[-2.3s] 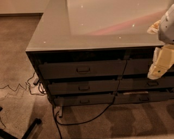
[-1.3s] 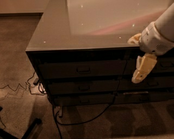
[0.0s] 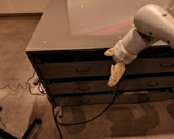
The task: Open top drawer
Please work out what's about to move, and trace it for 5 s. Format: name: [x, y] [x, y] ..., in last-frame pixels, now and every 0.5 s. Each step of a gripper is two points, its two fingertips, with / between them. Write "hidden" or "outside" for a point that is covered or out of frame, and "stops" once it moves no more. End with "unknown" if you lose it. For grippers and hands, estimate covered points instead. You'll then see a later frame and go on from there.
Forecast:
robot gripper with yellow fingers: [105, 54]/[111, 85] [101, 57]/[106, 85] [100, 59]/[103, 85] [100, 59]/[102, 82] [100, 59]/[101, 83] [101, 61]/[99, 85] [101, 61]/[98, 85] [101, 60]/[98, 84] [97, 57]/[100, 83] [96, 59]/[102, 84] [97, 58]/[102, 83]

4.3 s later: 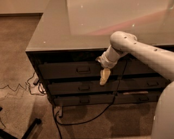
gray drawer with metal handle: [83, 68] [83, 68] [83, 68] [83, 68] [83, 68] [83, 69] [83, 71] [83, 72] [83, 72] [83, 73] [83, 75]
green chip bag: [84, 55] [84, 55] [84, 55] [84, 55] [84, 55] [84, 56] [83, 58] [83, 59] [83, 59] [83, 60] [83, 63]
robot gripper with yellow fingers: [96, 59]/[102, 84] [96, 59]/[102, 84] [101, 58]/[104, 81] [104, 58]/[105, 80] [103, 61]/[103, 82] [103, 65]/[103, 77] [103, 68]/[103, 76] [103, 70]/[103, 77] [103, 70]/[103, 77] [103, 70]/[102, 79] [103, 71]/[105, 90]

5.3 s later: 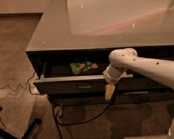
robot gripper with yellow fingers: [104, 72]/[107, 99] [102, 70]/[107, 97] [101, 68]/[106, 95] [101, 66]/[106, 96] [103, 69]/[109, 100] [103, 71]/[109, 101] [102, 71]/[109, 102] [102, 74]/[108, 98] [104, 76]/[108, 94] [105, 77]/[108, 92] [105, 78]/[108, 91]

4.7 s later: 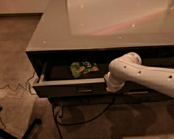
gray drawer with metal handle: [83, 79] [83, 80] [83, 81] [84, 82] stops
green chip bag: [83, 68] [83, 69] [83, 70] [84, 71] stops
robot gripper with yellow fingers: [105, 77]/[108, 91] [105, 78]/[108, 91] [105, 79]/[108, 92] [106, 80]/[110, 97] [109, 78]/[116, 111] [112, 85]/[119, 120] [115, 91]/[122, 129] [112, 89]/[121, 127] [105, 83]/[116, 121] [98, 80]/[111, 114] [97, 80]/[110, 111]

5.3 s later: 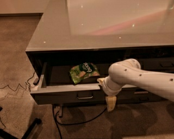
gray drawer with metal handle: [84, 83] [84, 84] [84, 85] [84, 85] [84, 85] [84, 86] [84, 87] stops
green chip bag: [84, 72] [84, 74] [84, 75] [84, 75] [84, 75] [84, 76] [84, 77] stops
robot gripper with yellow fingers: [97, 80]/[110, 111] [100, 83]/[108, 105] [103, 87]/[107, 100] [103, 86]/[107, 100] [103, 86]/[107, 100] [104, 88]/[108, 102] [106, 89]/[117, 116] [109, 90]/[122, 125] [109, 87]/[123, 122] [107, 80]/[121, 114] [102, 70]/[117, 102]

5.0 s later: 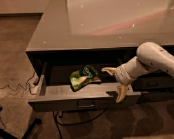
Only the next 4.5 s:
green chip bag: [84, 77] [84, 77] [84, 77] [84, 77] [84, 77] [84, 77] [84, 77] [84, 77] [84, 80] [84, 82]
robot gripper with yellow fingers: [102, 70]/[117, 102] [103, 76]/[111, 95] [105, 83]/[108, 88] [105, 84]/[108, 87] [104, 83]/[106, 86] [103, 84]/[105, 87] [101, 85]/[103, 88] [101, 88]/[103, 91] [103, 91]/[105, 93] [105, 93]/[107, 96]

